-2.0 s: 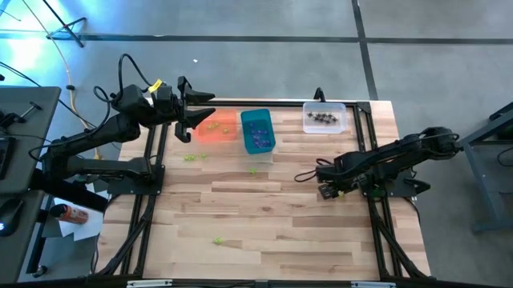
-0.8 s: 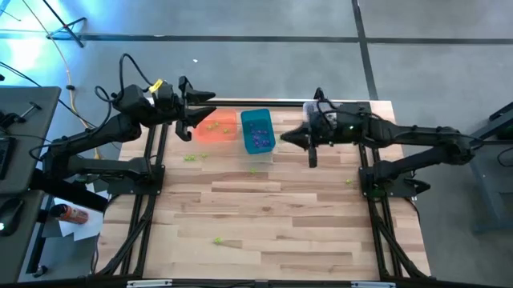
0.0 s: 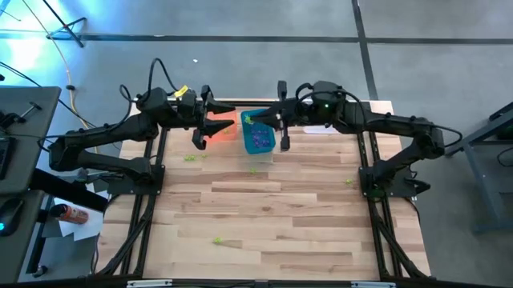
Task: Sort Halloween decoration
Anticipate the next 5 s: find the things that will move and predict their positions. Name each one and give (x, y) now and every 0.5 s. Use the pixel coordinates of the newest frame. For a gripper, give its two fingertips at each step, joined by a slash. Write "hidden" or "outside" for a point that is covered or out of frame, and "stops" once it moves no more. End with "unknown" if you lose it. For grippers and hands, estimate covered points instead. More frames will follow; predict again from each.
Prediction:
green toy spider: (248, 120) (245, 123) (244, 123) (241, 117) (230, 108) hidden hidden hidden hidden hidden (226, 126)
robot's left gripper: (235, 110)/(234, 121) (246, 118)/(244, 129) (248, 124)/(247, 128) (245, 119)/(245, 119) (229, 108)/(229, 108) (222, 100)/(222, 100) (226, 124)/(226, 124) (223, 126)/(224, 127) (222, 120)/(226, 123) (215, 117)/(220, 122) (199, 139)/(205, 143)
robot's right gripper: (251, 118)/(251, 118) (247, 122)/(247, 122) (248, 121)/(248, 121) (248, 118)/(248, 117) (269, 101)/(275, 89) (279, 96)/(287, 86) (280, 97)/(288, 88) (280, 97)/(288, 89) (280, 97)/(288, 89) (280, 97)/(288, 88) (277, 100)/(285, 92)

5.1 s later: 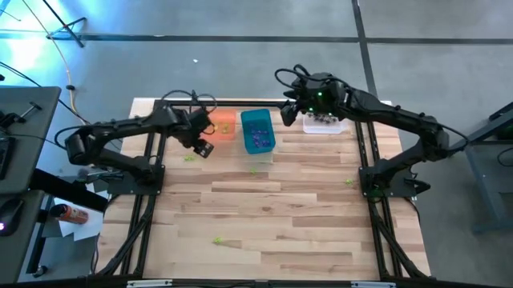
green toy spider: hidden hidden hidden (221, 131) (218, 115) (214, 98) hidden hidden hidden (214, 129) (214, 129)
robot's left gripper: (196, 145)/(202, 149) (200, 150)/(206, 154) (201, 156)/(206, 158) (211, 151)/(212, 151) (217, 103)/(217, 103) (215, 95)/(215, 95) (212, 121)/(212, 121) (214, 130)/(214, 130) (213, 129)/(216, 130) (213, 119)/(220, 122) (224, 107)/(228, 112)

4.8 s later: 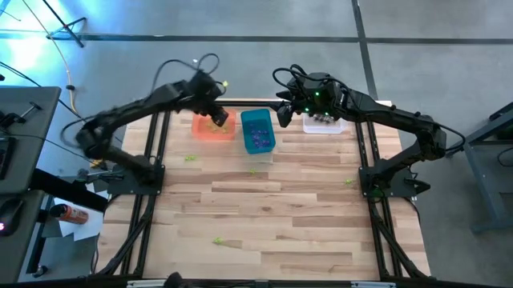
green toy spider: (349, 182) (349, 182) (349, 182) (349, 182) (349, 182) (349, 182) (336, 175) (303, 158) (271, 141) (254, 137) (248, 142)
robot's left gripper: (218, 110)/(223, 114) (219, 113)/(219, 121) (215, 110)/(217, 117) (216, 109)/(217, 116) (216, 109)/(217, 116) (216, 109)/(217, 116) (216, 109)/(217, 116) (216, 109)/(217, 116) (226, 114)/(226, 123) (245, 132)/(244, 142) (249, 134)/(247, 144)
robot's right gripper: (269, 104)/(277, 96) (266, 115)/(271, 105) (293, 148)/(299, 139) (344, 189)/(354, 182) (342, 186)/(351, 180) (344, 189)/(354, 182) (344, 186)/(348, 182) (327, 175)/(327, 175) (270, 137)/(270, 137) (252, 137)/(252, 137) (250, 144)/(250, 144)

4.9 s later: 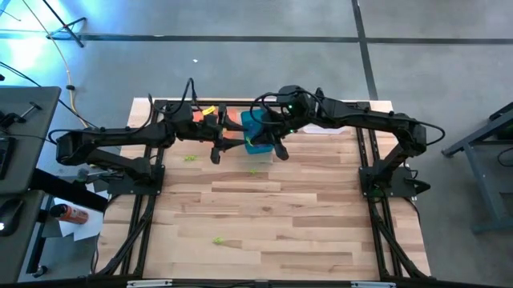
green toy spider: (248, 142) (248, 142) (247, 139) (244, 133) hidden hidden hidden hidden (219, 126) stops
robot's left gripper: (249, 131)/(248, 141) (248, 137)/(246, 147) (251, 141)/(250, 146) (249, 138)/(249, 139) (229, 123)/(229, 123) (217, 105)/(217, 105) (215, 124)/(215, 124) (215, 126)/(217, 127) (212, 118)/(218, 121) (222, 127)/(223, 132) (229, 140)/(230, 146)
robot's right gripper: (250, 144)/(250, 144) (250, 142)/(250, 142) (249, 142)/(249, 142) (251, 140)/(250, 137) (268, 130)/(270, 120) (274, 120)/(278, 112) (275, 119)/(280, 110) (273, 119)/(278, 109) (272, 118)/(277, 108) (275, 139)/(275, 128) (271, 143)/(271, 130)

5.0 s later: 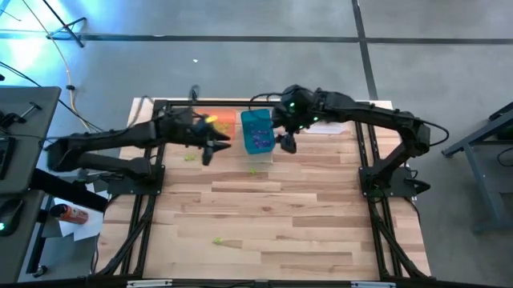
green toy spider: (252, 171) (252, 171) (252, 171) (252, 171) hidden (217, 105) (211, 104) hidden hidden hidden hidden
robot's left gripper: (229, 140)/(230, 146) (254, 159)/(254, 169) (254, 163)/(253, 174) (253, 169)/(252, 176) (252, 159)/(252, 160) (223, 111)/(223, 111) (207, 105)/(207, 105) (209, 96)/(209, 96) (214, 122)/(214, 122) (213, 127)/(213, 128) (212, 122)/(215, 123)
robot's right gripper: (271, 143)/(271, 130) (282, 131)/(285, 118) (283, 131)/(286, 119) (284, 131)/(287, 119) (283, 131)/(287, 119) (278, 127)/(282, 115) (274, 123)/(278, 110) (274, 123)/(278, 111) (275, 124)/(279, 112) (278, 127)/(282, 115) (278, 127)/(282, 115)

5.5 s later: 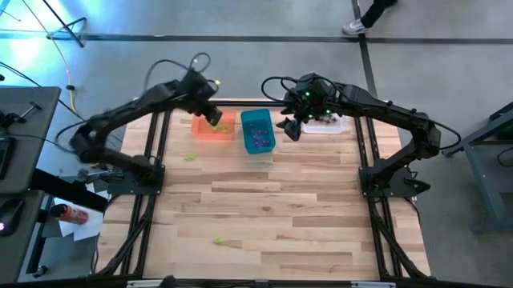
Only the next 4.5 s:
green toy spider: (217, 241) (217, 241) (217, 241) (217, 241) hidden hidden hidden hidden hidden (217, 139)
robot's left gripper: (214, 111)/(219, 115) (216, 130)/(217, 137) (225, 208)/(224, 217) (219, 243)/(217, 253) (219, 238)/(218, 247) (218, 235)/(218, 243) (218, 234)/(218, 235) (225, 181)/(225, 181) (212, 147)/(212, 147) (223, 116)/(223, 116)
robot's right gripper: (277, 126)/(282, 115) (275, 134)/(279, 124) (287, 180)/(286, 167) (289, 191)/(289, 175) (288, 186)/(288, 170) (288, 186)/(289, 170) (287, 183)/(288, 167) (285, 178)/(286, 162) (272, 163)/(276, 147) (269, 147)/(275, 132)

